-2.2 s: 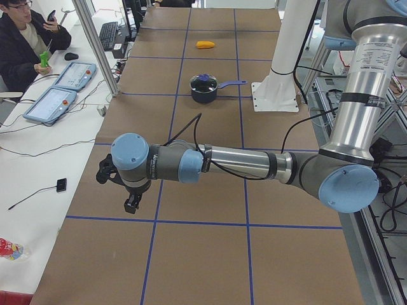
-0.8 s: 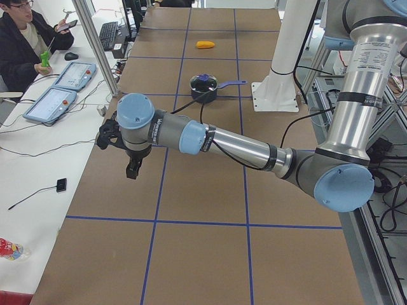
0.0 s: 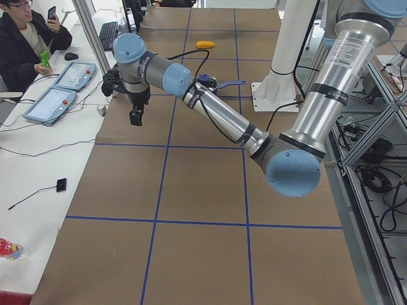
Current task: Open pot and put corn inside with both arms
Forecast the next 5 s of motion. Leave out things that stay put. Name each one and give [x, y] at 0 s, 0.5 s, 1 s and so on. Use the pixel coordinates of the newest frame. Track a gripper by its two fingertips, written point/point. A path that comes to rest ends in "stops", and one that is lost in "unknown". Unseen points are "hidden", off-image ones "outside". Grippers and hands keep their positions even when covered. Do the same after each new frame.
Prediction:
robot's left gripper: [140, 124]/[146, 105] [160, 97]/[163, 82] [185, 82]/[184, 69] [197, 74]/[195, 62] [203, 72]/[201, 61] [202, 75]/[200, 65] [202, 80]/[200, 69] [200, 82]/[199, 72] [200, 82]/[198, 72] [201, 83]/[200, 73] [204, 84]/[202, 74]
robot's right gripper: [193, 7]/[195, 4] [193, 15]/[194, 12] [200, 26]/[201, 22] [205, 37]/[205, 32] [202, 43]/[202, 37] [203, 47]/[203, 41] [204, 48]/[203, 42] [204, 49]/[203, 43] [203, 49]/[203, 46] [202, 49]/[202, 46] [198, 46]/[199, 43]

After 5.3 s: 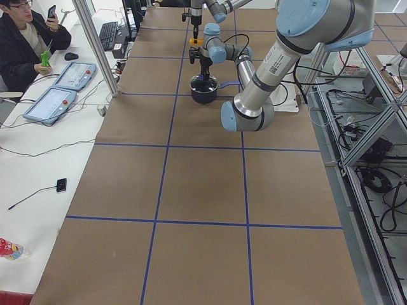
glass pot lid with blue knob: [203, 82] [204, 78] [199, 80] [194, 100] [189, 123] [184, 146] [186, 156] [190, 164] [193, 171] stops
yellow corn cob: [198, 43] [196, 41] hidden hidden hidden [207, 63] [208, 67] [209, 72] [209, 77] [208, 78] [206, 79]
robot's left gripper: [204, 84]/[202, 74] [204, 79]/[203, 73] [197, 81]/[198, 73] [186, 99]/[188, 92] [182, 121]/[185, 113] [180, 146]/[184, 137] [184, 160]/[188, 151] [188, 168]/[192, 159] [190, 172]/[194, 163] stops
robot's right gripper: [195, 43]/[196, 41] [193, 42]/[194, 40] [191, 46]/[192, 45] [192, 52]/[194, 50] [194, 54]/[197, 51] [201, 63]/[203, 60] [205, 70]/[207, 67] [206, 75]/[208, 71] [205, 79]/[207, 75] [202, 81]/[204, 78] [201, 81]/[203, 77]

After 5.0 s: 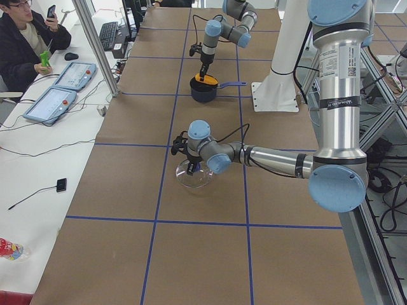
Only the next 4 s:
yellow corn cob: [206, 79] [206, 80] [205, 81] [205, 85] stops
robot's left gripper: [191, 173]/[195, 164] [191, 174]/[195, 163] [190, 174]/[197, 159] [190, 173]/[196, 158] [179, 181]/[187, 164] [167, 195]/[178, 177] [152, 209]/[165, 189] [148, 211]/[160, 191] [146, 211]/[158, 190]
robot's right gripper: [201, 81]/[203, 77] [201, 81]/[203, 78] [200, 82]/[202, 78] [194, 78]/[197, 70] [181, 57]/[183, 49] [178, 31]/[177, 24] [181, 13]/[179, 7] [187, 6]/[185, 0] [187, 4]/outside

